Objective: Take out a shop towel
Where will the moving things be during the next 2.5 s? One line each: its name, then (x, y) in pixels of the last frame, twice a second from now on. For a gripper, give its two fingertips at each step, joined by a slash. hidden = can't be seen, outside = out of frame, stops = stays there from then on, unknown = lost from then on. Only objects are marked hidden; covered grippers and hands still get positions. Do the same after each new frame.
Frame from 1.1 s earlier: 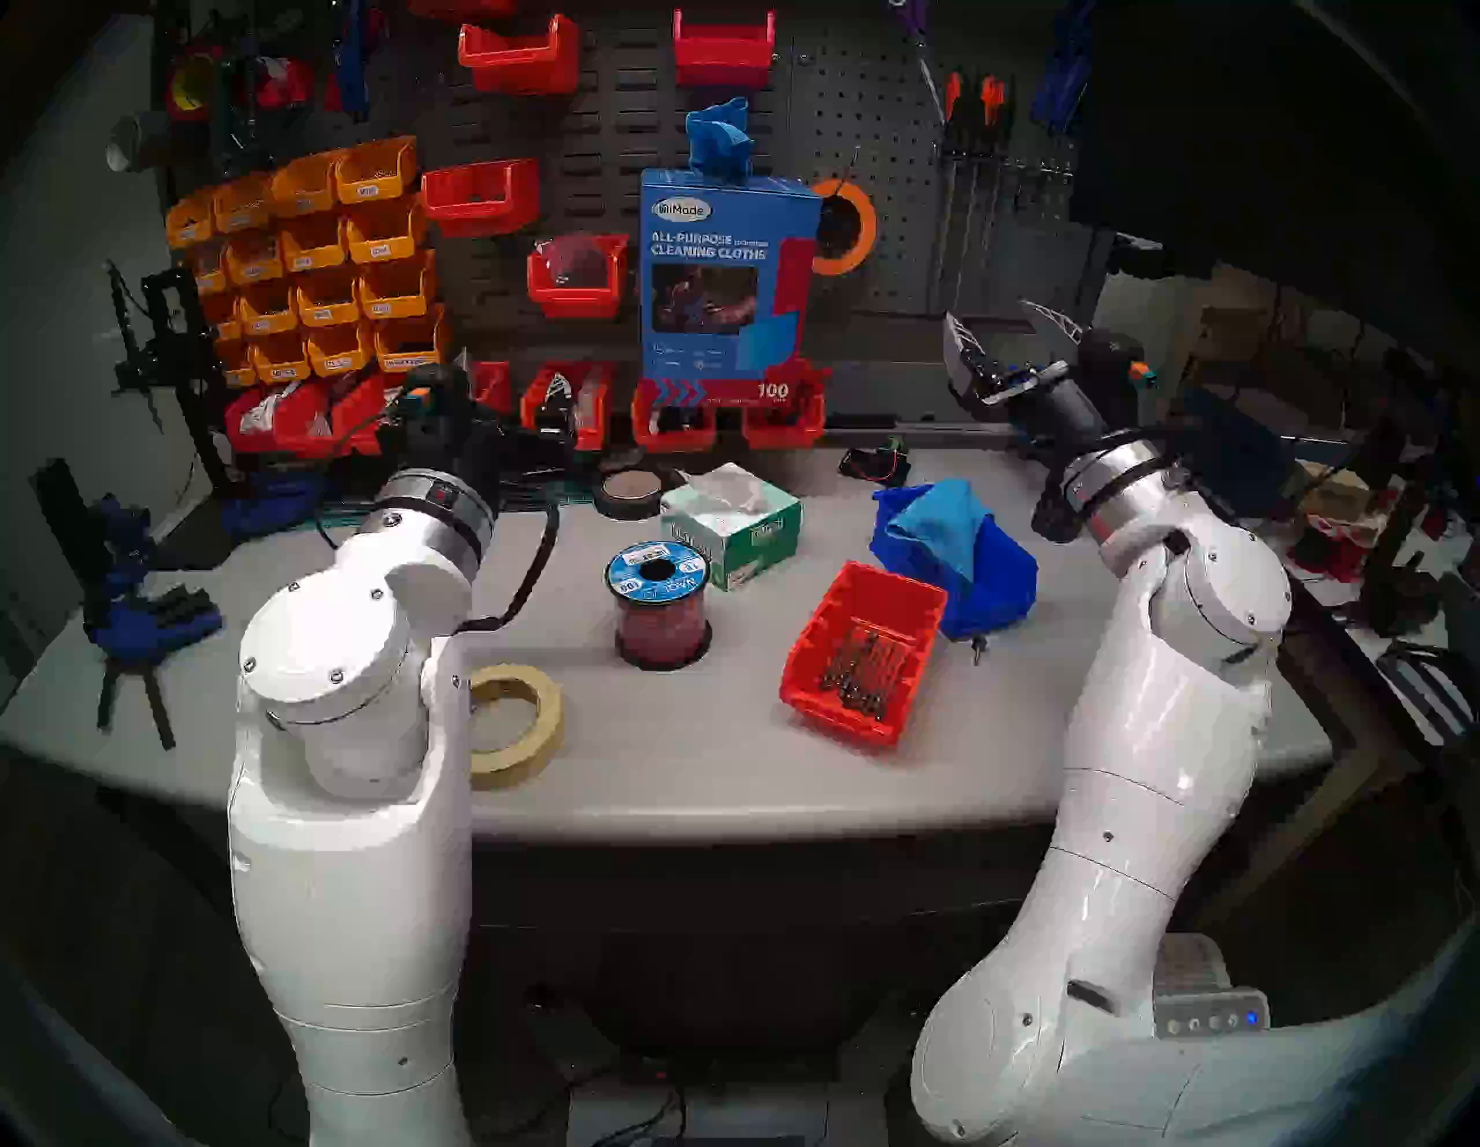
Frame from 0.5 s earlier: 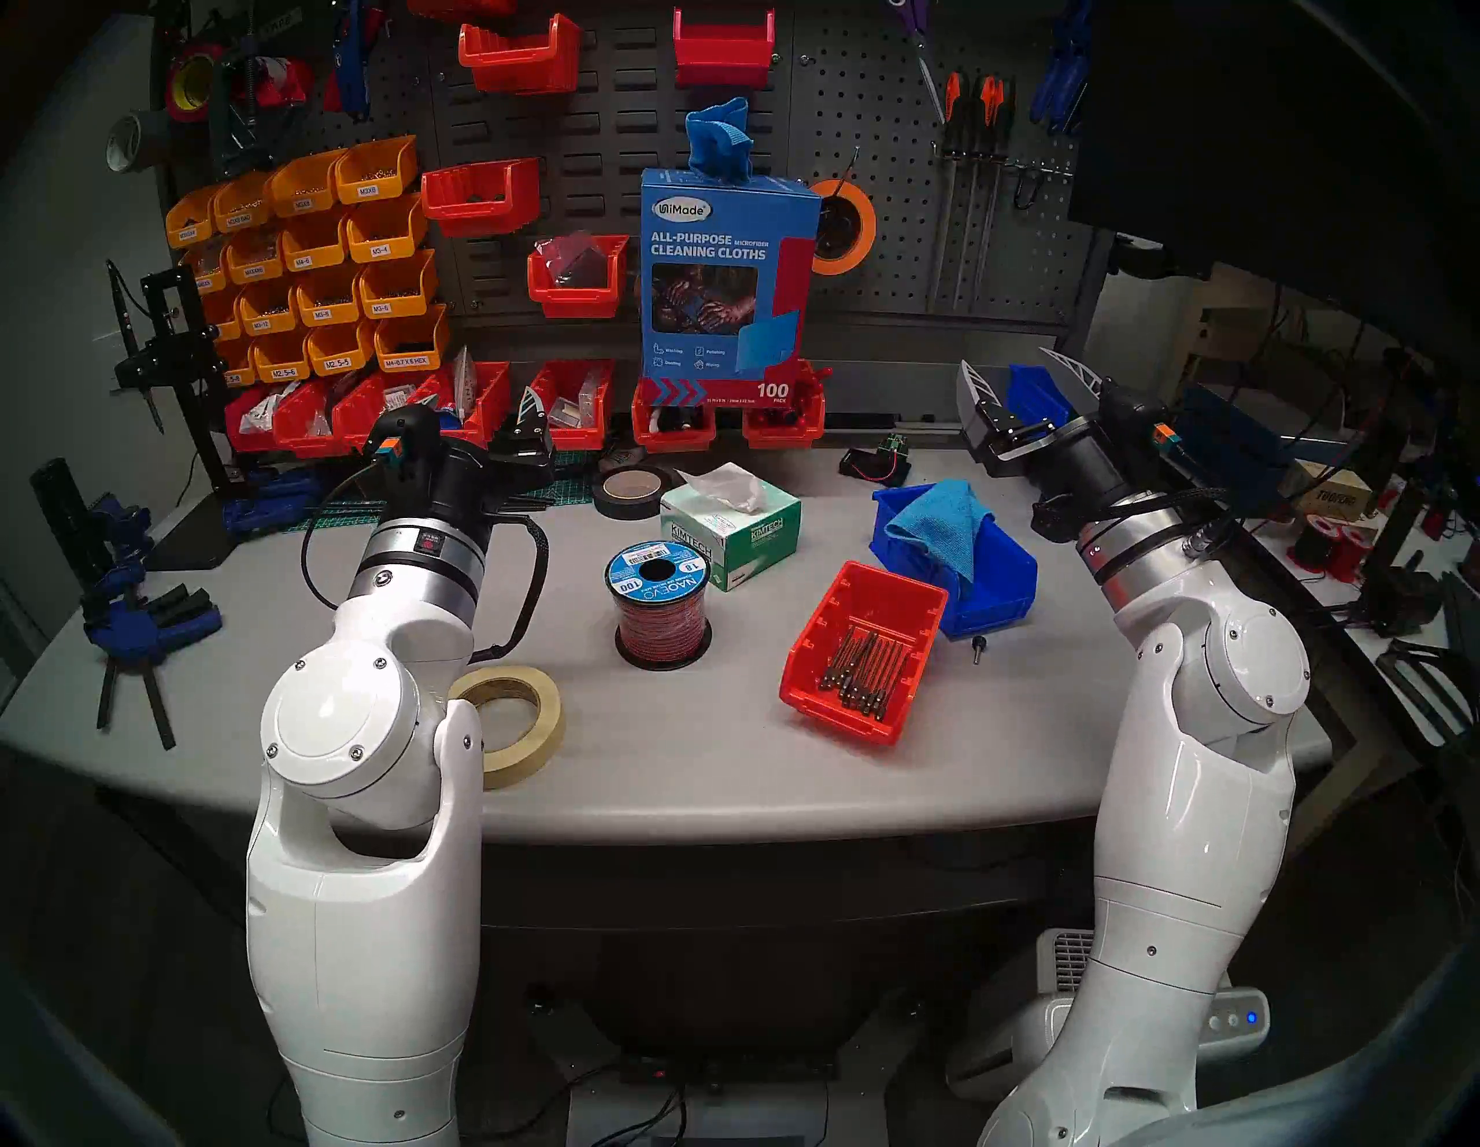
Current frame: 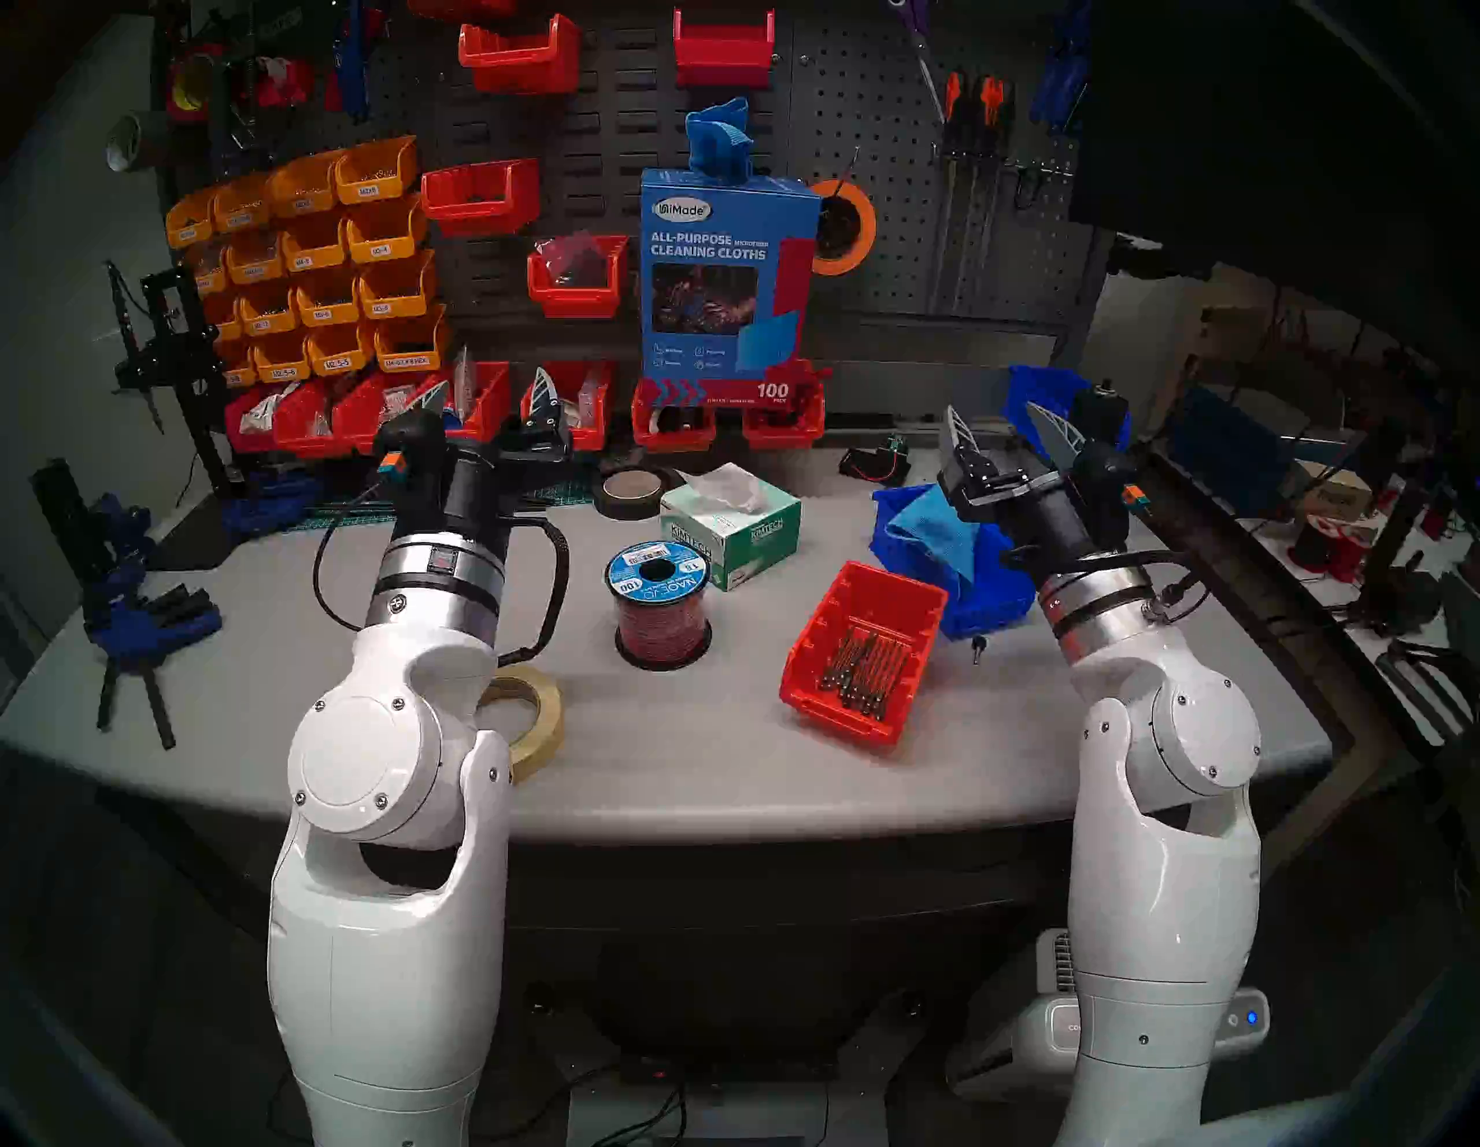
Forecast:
robot's left gripper: (438, 418)/(533, 405) (476, 425)/(569, 415) stops

